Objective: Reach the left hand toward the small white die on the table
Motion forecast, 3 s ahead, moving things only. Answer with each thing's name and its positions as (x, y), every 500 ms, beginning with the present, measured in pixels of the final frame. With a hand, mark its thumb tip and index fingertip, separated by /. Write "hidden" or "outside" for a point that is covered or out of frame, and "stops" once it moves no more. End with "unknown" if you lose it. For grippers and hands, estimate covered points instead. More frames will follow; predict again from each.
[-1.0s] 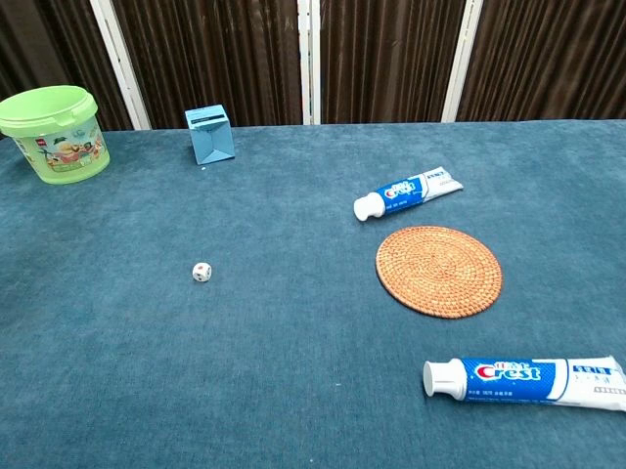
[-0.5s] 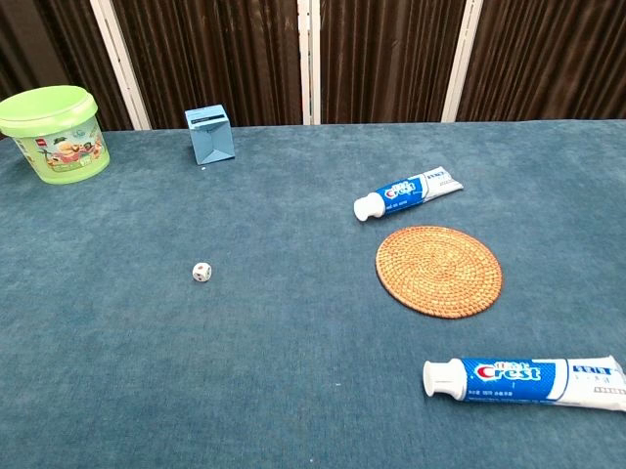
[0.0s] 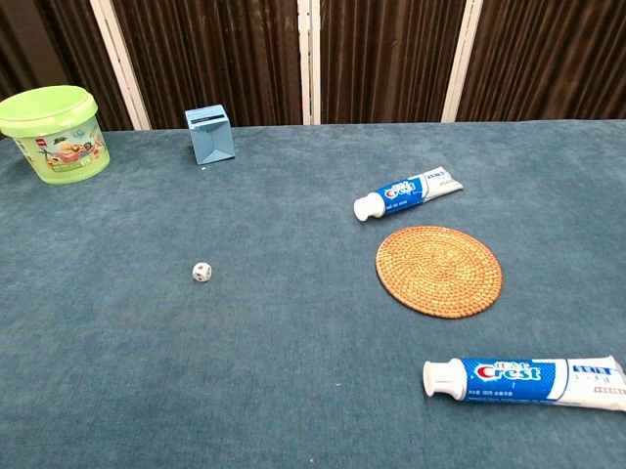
small white die: (202, 272) (202, 272) (202, 272) (202, 272) (202, 272) (214, 235) (250, 256)
left robot hand: outside (106, 242)/(123, 204) (169, 260)/(185, 233) (190, 276)/(203, 250) (199, 283)/(209, 264) (210, 244)/(221, 228) (217, 172)/(251, 109)

